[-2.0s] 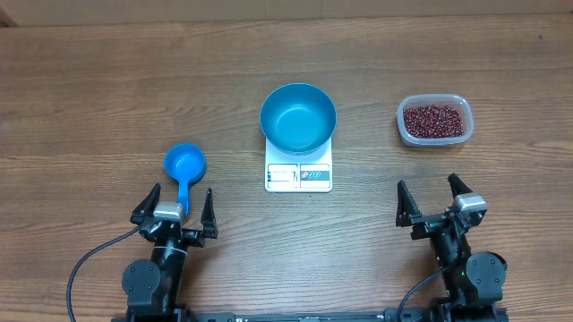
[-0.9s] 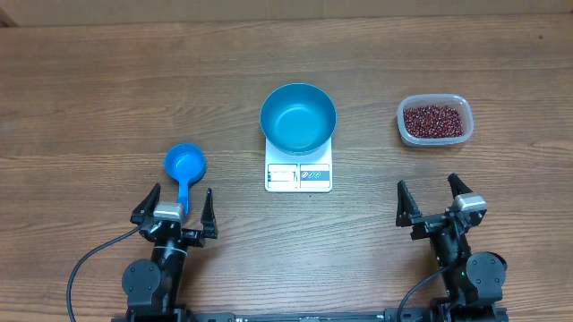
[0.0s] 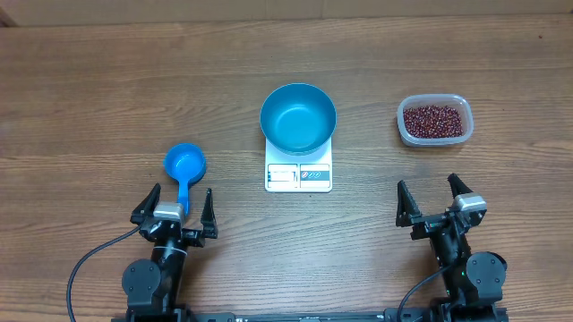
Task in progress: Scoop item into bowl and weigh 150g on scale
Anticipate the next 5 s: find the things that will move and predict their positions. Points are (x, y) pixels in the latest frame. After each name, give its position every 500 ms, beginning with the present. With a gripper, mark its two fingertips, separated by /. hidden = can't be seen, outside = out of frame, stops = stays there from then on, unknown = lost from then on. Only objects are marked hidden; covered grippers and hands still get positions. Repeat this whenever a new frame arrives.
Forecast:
robot's left gripper: (162, 186)/(210, 191) (162, 186)/(210, 191) (162, 186)/(210, 191) (162, 186)/(210, 191) (162, 186)/(210, 191) (160, 189)/(209, 194) (156, 172)/(205, 176) (160, 158)/(207, 163) (150, 164)/(194, 165) (145, 166)/(188, 166) (142, 152)/(184, 154)

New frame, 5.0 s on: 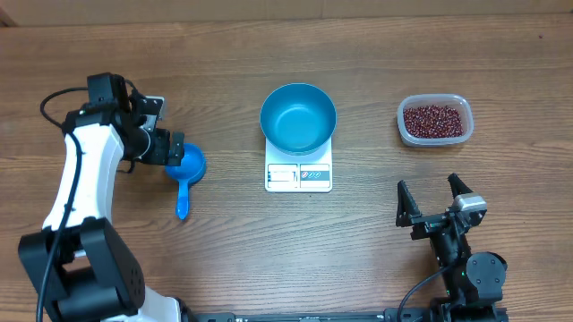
blue plastic scoop: (184, 174) (184, 174) (184, 174) (184, 174) (184, 174) (184, 174) (184, 174) (181, 168) (181, 166) (178, 124) (197, 113)
robot's left gripper: (142, 151)/(183, 154) (140, 155)/(181, 158) (141, 152)/(181, 156) (144, 156)/(183, 159) (148, 159)/(186, 163) (148, 158)/(186, 161) (155, 158)/(179, 160) (164, 159)/(169, 159) (166, 159)/(167, 159) (158, 118)/(158, 118) (182, 104)/(182, 104)

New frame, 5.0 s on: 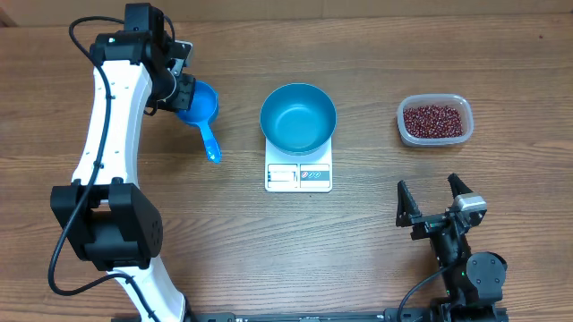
blue plastic scoop: (199, 113) (225, 112) (250, 111) (265, 108) (271, 103) (275, 98) (292, 96) (320, 103) (337, 107) stops
robot's left gripper: (182, 104)/(182, 104) (185, 107)/(186, 107) (221, 112)/(221, 111) (241, 111)/(242, 111) (244, 111)/(244, 111) (251, 113)/(252, 113) (274, 118)/(274, 117) (303, 122)/(303, 122) (319, 124)/(319, 124) stops
robot's right gripper: (403, 182)/(449, 175) (403, 182)/(450, 175) (403, 182)/(450, 175) (403, 180)/(444, 172) (395, 155)/(432, 148) (352, 115)/(361, 97) (355, 94)/(359, 103) (356, 93)/(362, 106) (358, 97)/(362, 104) (359, 100)/(361, 103) (360, 102)/(360, 102)

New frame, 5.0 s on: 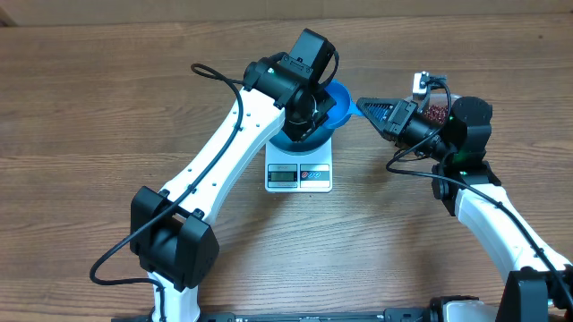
blue plastic scoop: (340, 105) (340, 105) (340, 105) (339, 106) (338, 106) (338, 106) (338, 106) (339, 104) (339, 105) (340, 106) (354, 101)
robot's left gripper: (317, 121)/(317, 121) (317, 121)/(317, 121) (317, 122)/(317, 121) (316, 123)/(316, 123) (316, 123)/(316, 123) (316, 122)/(316, 122) (316, 121)/(316, 121) (317, 119)/(317, 119) (307, 129)/(328, 108) (299, 132)/(334, 102) (283, 108)/(331, 92)

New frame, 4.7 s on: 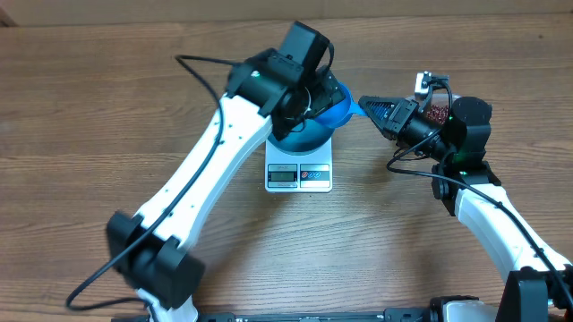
blue plastic scoop: (341, 106) (363, 98) (372, 93) (372, 92) (372, 88) (371, 90) stops
robot's left gripper: (292, 121)/(333, 94) (282, 104)/(332, 97) (281, 99)/(331, 103) stops
robot's right gripper: (362, 101)/(362, 101) (379, 95)/(379, 95) (395, 90)/(395, 90) stops

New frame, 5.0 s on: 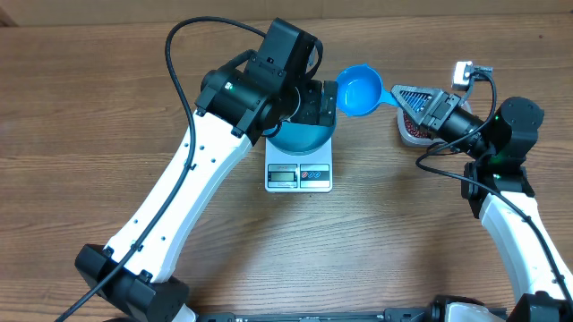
blue plastic scoop: (370, 92) (379, 101) (389, 111) (400, 123) (411, 135) (415, 141) stops
robot's left gripper: (281, 99)/(331, 103) (281, 99)/(331, 103) (281, 99)/(331, 103) (282, 102)/(326, 106) (291, 130)/(291, 130) (317, 169)/(317, 169) (320, 175)/(321, 175) (321, 168)/(321, 169) (312, 171)/(312, 171) (305, 168)/(305, 168) (305, 172)/(306, 172)
robot's right gripper: (394, 89)/(394, 89) (395, 99)/(395, 99) (412, 110)/(412, 110) (432, 132)/(432, 132) (432, 137)/(432, 137) stops

